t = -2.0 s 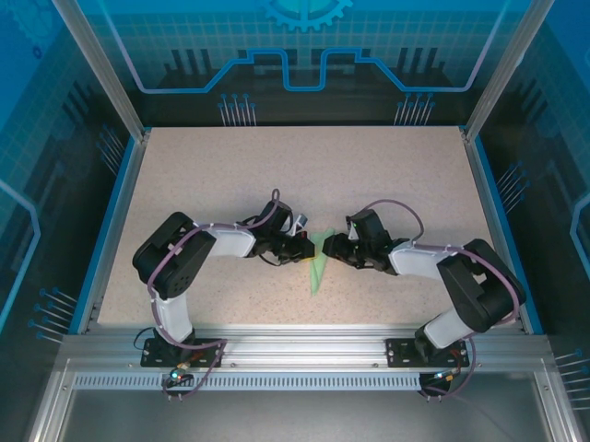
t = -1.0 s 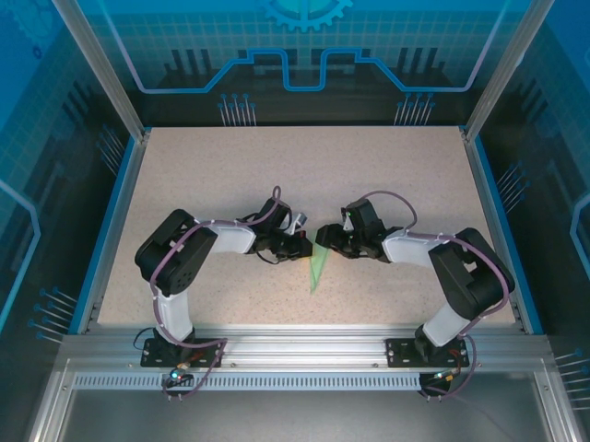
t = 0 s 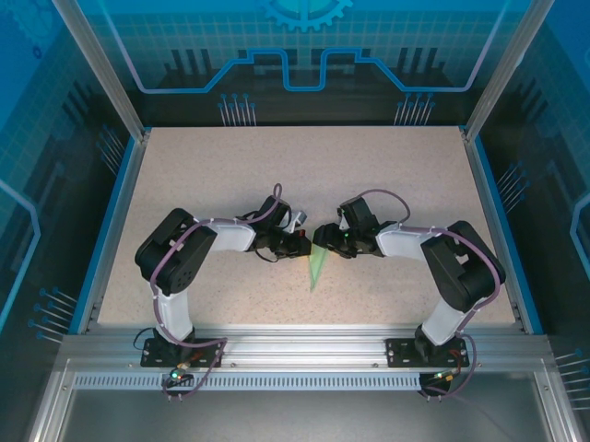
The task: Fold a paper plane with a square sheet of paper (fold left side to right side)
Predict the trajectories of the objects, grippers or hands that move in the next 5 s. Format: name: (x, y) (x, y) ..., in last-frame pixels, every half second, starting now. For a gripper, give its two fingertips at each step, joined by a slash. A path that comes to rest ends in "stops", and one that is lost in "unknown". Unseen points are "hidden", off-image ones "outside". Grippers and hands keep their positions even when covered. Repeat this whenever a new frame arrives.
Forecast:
robot's left gripper: (311, 253)/(311, 253) (312, 252)/(312, 252) (314, 249)/(314, 249) (315, 250)/(316, 250) (316, 250)/(317, 249) (316, 249)/(316, 249) (315, 248)/(315, 248) (311, 248)/(315, 247) (303, 247)/(310, 245) (320, 264)/(327, 263) (315, 267)/(321, 266)
robot's right gripper: (315, 241)/(329, 248) (318, 243)/(328, 248) (319, 245)/(328, 249) (320, 243)/(330, 247) (332, 237)/(336, 239) (326, 234)/(329, 236) stops

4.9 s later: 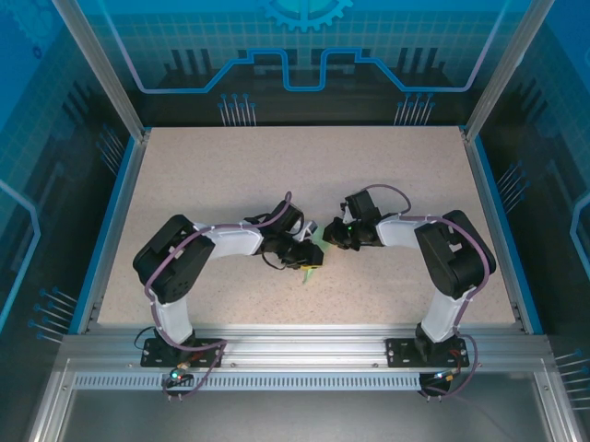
robot's right gripper: (324, 239)/(328, 240) (324, 239)/(327, 240) (324, 239)/(327, 241) (328, 236)/(330, 237) (317, 253)/(319, 254) (315, 254)/(317, 254) (320, 250)/(321, 251) (325, 242)/(327, 242) (331, 234)/(332, 235) (336, 229)/(337, 230) (351, 217)/(352, 218)

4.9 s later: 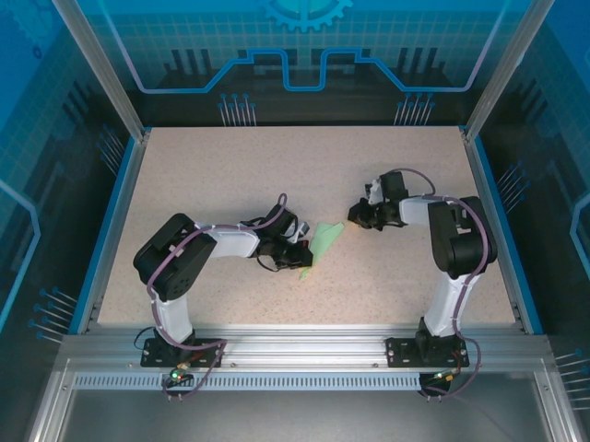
robot's left gripper: (311, 266)/(311, 266) (310, 266)/(311, 266) (310, 267)/(310, 266) (309, 264)/(310, 264) (307, 273)/(309, 272) (305, 274)/(307, 274) (304, 274)/(305, 274) (302, 274)/(303, 273) (297, 273)/(298, 272) (292, 273)/(293, 273) (310, 266)/(311, 265)
robot's right gripper: (348, 219)/(349, 219) (334, 227)/(336, 228) (318, 246)/(319, 247) stops

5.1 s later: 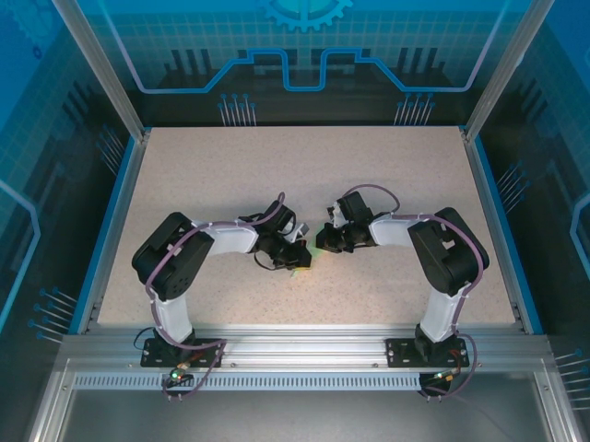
green folded paper plane: (314, 246) (314, 246) (315, 246) (318, 246) (320, 246) (323, 246) (324, 247) (319, 247) (316, 253) (321, 257) (325, 258)
robot's left gripper: (309, 267)/(310, 267) (305, 267)/(306, 267) (300, 270)/(301, 270) (289, 277)/(290, 277) (276, 261)/(286, 259) (267, 255)/(285, 250) (264, 252)/(286, 248) (255, 246)/(278, 241) (248, 247)/(273, 241) stops
robot's right gripper: (318, 246)/(319, 247) (318, 247)/(319, 247) (319, 247)/(320, 247) (322, 245)/(323, 245) (334, 226)/(352, 230) (322, 239)/(343, 243) (328, 242)/(330, 242) (317, 241)/(317, 241) (316, 241)/(316, 241) (342, 259)/(346, 260) (333, 261)/(347, 260)

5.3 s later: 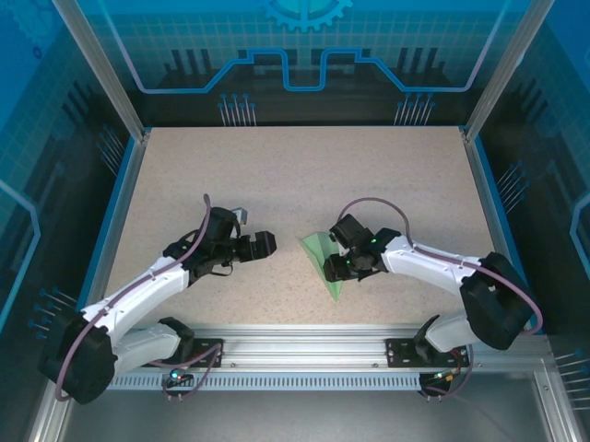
green folded paper plane: (325, 258) (325, 258) (325, 257) (325, 257) (326, 255) (325, 250) (326, 220) (327, 196) stops
robot's left gripper: (245, 249)/(272, 243) (245, 249)/(272, 243) (244, 249)/(272, 243) (243, 250)/(270, 244) (242, 249)/(270, 244) (242, 250)/(270, 244) (245, 252)/(271, 248) (246, 257)/(272, 253) (244, 259)/(270, 256) (239, 261)/(266, 257) (237, 263)/(264, 259)
robot's right gripper: (330, 274)/(344, 271) (326, 275)/(339, 272) (323, 276)/(333, 274) (328, 270)/(330, 270) (329, 271)/(334, 269) (329, 271)/(332, 270) (328, 227)/(330, 227) (326, 210)/(329, 210) (327, 215)/(330, 215) (326, 215)/(330, 214) (327, 210)/(335, 210)

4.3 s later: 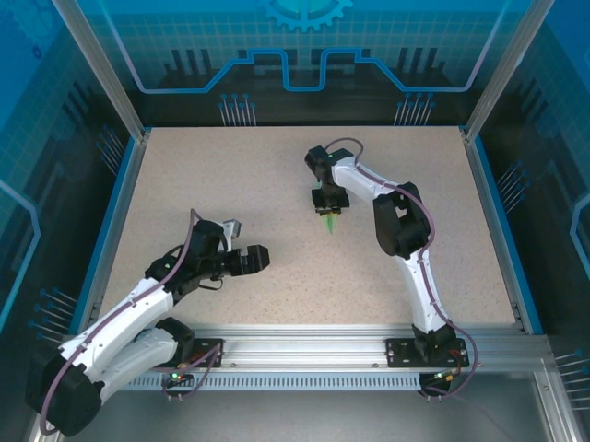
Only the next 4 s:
robot's left gripper: (241, 260)/(267, 256) (237, 264)/(264, 260) (236, 260)/(263, 255) (202, 241)/(233, 231) (188, 220)/(222, 218) (195, 213)/(227, 214) (197, 212)/(227, 213) (194, 206)/(224, 206) (194, 206)/(224, 206)
robot's right gripper: (327, 215)/(330, 215) (327, 215)/(333, 215) (329, 205)/(342, 204) (368, 209)/(396, 208) (391, 227)/(425, 227) (385, 220)/(417, 215) (384, 213)/(415, 207) (383, 207)/(414, 204) (382, 208)/(413, 204)

